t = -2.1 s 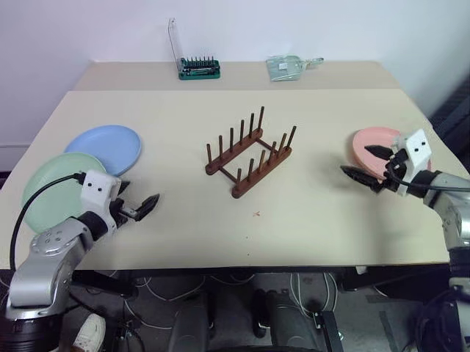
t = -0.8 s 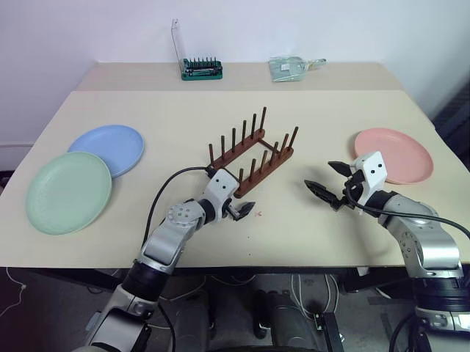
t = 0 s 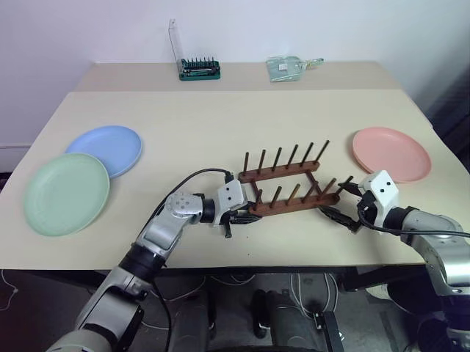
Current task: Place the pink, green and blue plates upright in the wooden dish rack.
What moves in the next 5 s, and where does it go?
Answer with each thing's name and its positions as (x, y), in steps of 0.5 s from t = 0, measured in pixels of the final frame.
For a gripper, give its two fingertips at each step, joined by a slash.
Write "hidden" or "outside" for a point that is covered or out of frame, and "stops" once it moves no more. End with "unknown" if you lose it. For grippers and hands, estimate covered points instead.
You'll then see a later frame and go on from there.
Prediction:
wooden dish rack: (290, 183) (288, 177) (285, 172) (278, 162) (270, 147) (269, 144) (269, 144) (269, 144) (272, 144) stops
pink plate: (391, 154) (392, 155) (393, 155) (387, 155) (383, 154) (383, 153) (388, 150) (398, 146) (360, 116) (318, 80) (317, 110)
left gripper: (254, 203)/(262, 217) (254, 209)/(258, 218) (255, 221)/(257, 224) (257, 195)/(259, 198) (246, 172)/(248, 174) (257, 174)/(259, 176) (279, 186)/(281, 188) (280, 192)/(281, 194) (272, 186)/(273, 188) (263, 180)/(264, 182) (263, 180)/(264, 183)
right gripper: (338, 184)/(317, 206) (335, 192)/(322, 205) (329, 200)/(327, 204) (317, 184)/(316, 186) (308, 170)/(307, 172) (333, 164)/(331, 170) (376, 159)/(372, 170) (381, 161)/(379, 165) (352, 121)/(351, 124) (322, 76)/(320, 78) (324, 81)/(321, 83)

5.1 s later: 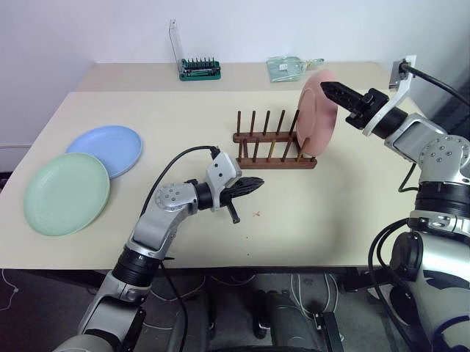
green plate: (67, 194) (59, 199) (59, 198) (63, 195) (110, 160) (175, 112) (204, 94) (221, 78) (246, 62) (269, 78) (280, 102)
blue plate: (103, 153) (95, 156) (96, 156) (100, 153) (99, 153) (96, 153) (94, 154) stops
left gripper: (263, 180)/(264, 183) (183, 136)/(211, 138) (112, 160)/(138, 166) (54, 214)/(65, 226) (82, 176)/(90, 181) (128, 111)/(132, 113) (123, 87)/(129, 92) (93, 68)/(101, 79) (112, 105)/(135, 104) (218, 142)/(234, 159) (229, 148)/(245, 166)
right gripper: (324, 81)/(321, 84) (326, 47)/(309, 69) (287, 78)/(273, 106) (238, 132)/(233, 160) (231, 133)/(226, 167) (224, 129)/(219, 171) (217, 120)/(214, 151) (214, 117)/(213, 131) (231, 79)/(228, 84) (266, 54)/(264, 55) (281, 62)/(276, 64)

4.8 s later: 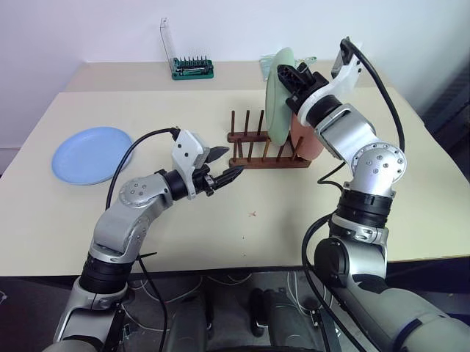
pink plate: (311, 116) (311, 116) (308, 116) (307, 115) (321, 117) (319, 117) (320, 117) (316, 116) stops
green plate: (280, 97) (279, 111) (277, 117) (275, 116) (287, 117) (285, 117) (286, 117) (281, 116) stops
blue plate: (93, 155) (93, 155) (89, 157) (86, 158) (100, 150) (102, 147) (140, 88) (182, 90) (202, 83) (199, 79) (211, 43)
left gripper: (229, 149)/(245, 166) (229, 147)/(245, 164) (205, 138)/(226, 152) (98, 114)/(132, 116) (63, 167)/(69, 179) (78, 172)/(81, 177) (101, 109)/(104, 112) (140, 105)/(144, 109) (159, 102)/(162, 106) (56, 61)/(66, 73) (120, 147)/(151, 147)
right gripper: (281, 65)/(278, 67) (283, 55)/(272, 56) (273, 42)/(258, 51) (235, 42)/(215, 84) (203, 90)/(192, 130) (209, 102)/(198, 140) (198, 112)/(193, 159) (192, 109)/(194, 151) (195, 128)/(198, 136) (189, 125)/(191, 131) (200, 62)/(195, 65)

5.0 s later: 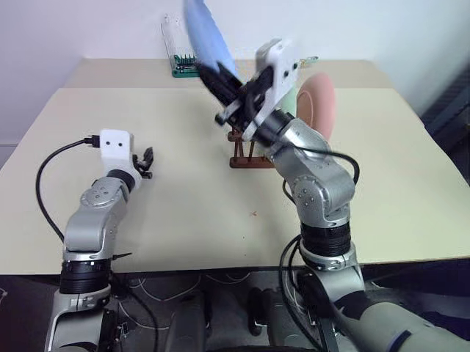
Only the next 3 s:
blue plate: (211, 43) (242, 84) (242, 95) (242, 108) (243, 111) (246, 116) (245, 116)
left gripper: (120, 147)/(151, 147) (166, 135)/(185, 142) (178, 144)/(196, 151) (188, 149)/(206, 158) (193, 151)/(210, 161) (197, 155)/(213, 164) (163, 164)/(178, 174)
right gripper: (200, 62)/(195, 65) (234, 60)/(231, 62) (234, 60)/(228, 62) (235, 59)/(226, 62) (235, 49)/(225, 51) (270, 24)/(236, 30) (352, 121)/(329, 144)

